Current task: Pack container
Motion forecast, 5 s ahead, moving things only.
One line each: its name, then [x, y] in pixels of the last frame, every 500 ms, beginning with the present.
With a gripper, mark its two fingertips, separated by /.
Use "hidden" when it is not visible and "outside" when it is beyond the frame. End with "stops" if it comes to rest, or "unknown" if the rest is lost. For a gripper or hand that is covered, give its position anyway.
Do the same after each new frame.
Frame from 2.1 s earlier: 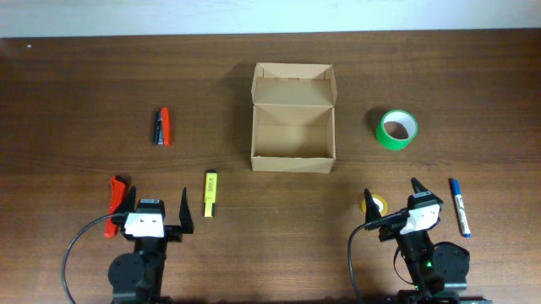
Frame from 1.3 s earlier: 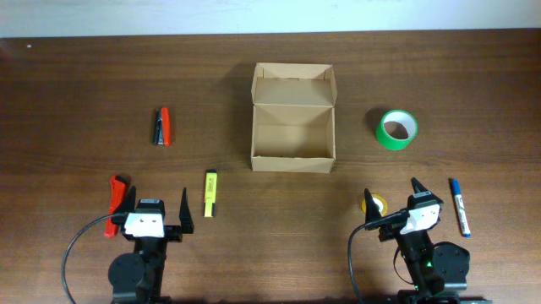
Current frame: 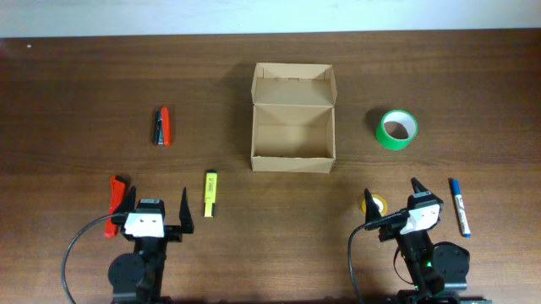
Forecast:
robot's left gripper: [136, 189]/[183, 189] [136, 189]/[183, 189] [130, 187]/[177, 185] [95, 137]/[155, 137] [120, 116]/[173, 118] [147, 104]/[191, 108] [141, 87]/[185, 96] [142, 97]/[185, 106] stops
robot's right gripper: [368, 190]/[411, 179] [368, 190]/[411, 179] [373, 187]/[416, 178] [393, 150]/[443, 144] [397, 89]/[447, 86] [386, 101]/[422, 102] [384, 112]/[417, 113] [377, 121]/[403, 122] [375, 127]/[397, 128] [379, 132]/[386, 133] [383, 138]/[383, 138]

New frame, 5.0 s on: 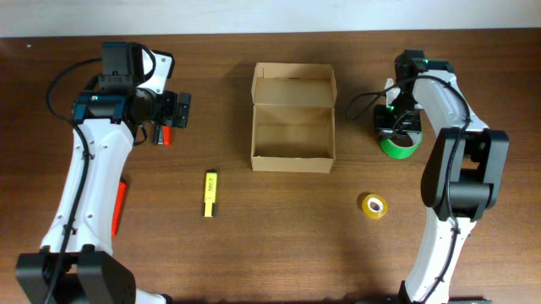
green tape roll: [400, 139] [407, 97] [376, 74] [335, 95] [315, 113] [312, 117] [311, 116] [311, 116] [312, 118] [306, 124] [307, 132]
robot's right gripper: [383, 138]/[383, 138] [395, 87]/[395, 87] [345, 77]/[345, 76] [312, 106]/[312, 105] [297, 123]/[298, 123] [294, 125]/[295, 125] [294, 126]/[294, 126] [294, 126]/[294, 126] [297, 124]/[298, 124] [288, 131]/[288, 130] [292, 142]/[292, 142]

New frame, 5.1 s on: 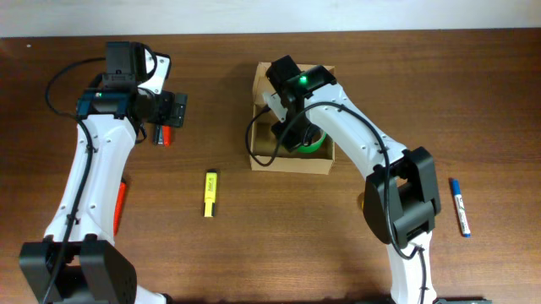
green tape roll: [307, 134] [318, 133] [317, 135] [314, 137] stops
robot's right gripper: [293, 142]/[293, 141] [304, 141]/[304, 141] [299, 145]/[306, 140] [301, 129]/[318, 118] [365, 83]/[392, 74] [453, 154]/[499, 156] [450, 182]/[485, 187] [446, 197]/[478, 200] [458, 206]/[489, 211] [453, 210]/[482, 214] [445, 207]/[468, 209]

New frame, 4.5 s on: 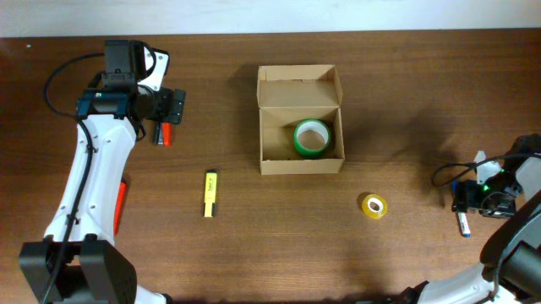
blue and white marker: [460, 208] [460, 203] [460, 198] [468, 176] [460, 79] [385, 76] [312, 100] [306, 124] [302, 137] hidden hidden
robot's right gripper: [453, 210]/[482, 214] [445, 207]/[468, 209] [458, 206]/[459, 206] [466, 179]/[467, 179] [467, 76]/[467, 76] [361, 58]/[361, 58] [312, 95]/[312, 95] [302, 126]/[302, 126] [299, 142]/[299, 142] [297, 160]/[297, 159] [291, 158]/[296, 144]

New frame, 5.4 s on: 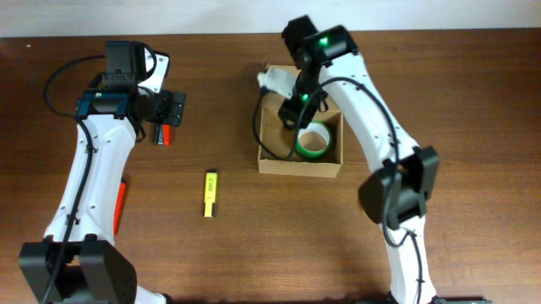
small yellow tape roll: hidden [374, 206] [374, 206] [374, 206] [374, 206] [374, 206] [374, 206] [374, 208] [376, 207] [386, 171] [398, 119]
robot's right gripper: [289, 122]/[298, 104] [377, 99]/[395, 87] [417, 171]/[439, 171] [389, 201]/[409, 205] [377, 201]/[394, 206] [376, 198]/[394, 203] [376, 202]/[394, 207] [376, 210]/[393, 215] [385, 210]/[386, 211] [390, 188]/[391, 188] [419, 109]/[419, 109]

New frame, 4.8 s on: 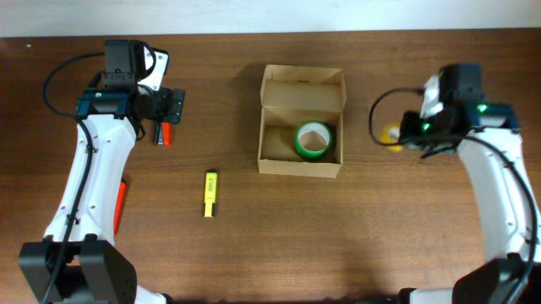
small yellow tape roll: [394, 137] [405, 93] [338, 95] [310, 113] [306, 130] [309, 135] [312, 138] [315, 140] [314, 139] stops
robot's left gripper: [131, 95]/[175, 104] [130, 95]/[175, 104] [131, 95]/[175, 104] [131, 95]/[175, 104] [131, 97]/[175, 106] [131, 98]/[175, 107] [131, 98]/[175, 107] [131, 98]/[175, 107] [131, 98]/[175, 107] [131, 100]/[175, 109] [116, 93]/[166, 102]
robot's right gripper: [407, 135]/[407, 135] [414, 90]/[414, 90] [340, 84]/[340, 84] [312, 106]/[312, 106] [310, 120]/[310, 120] [319, 127]/[319, 127] [317, 123]/[317, 123] [317, 134]/[321, 128] [308, 136]/[319, 121] [322, 64]/[340, 50] [486, 96]/[537, 100]

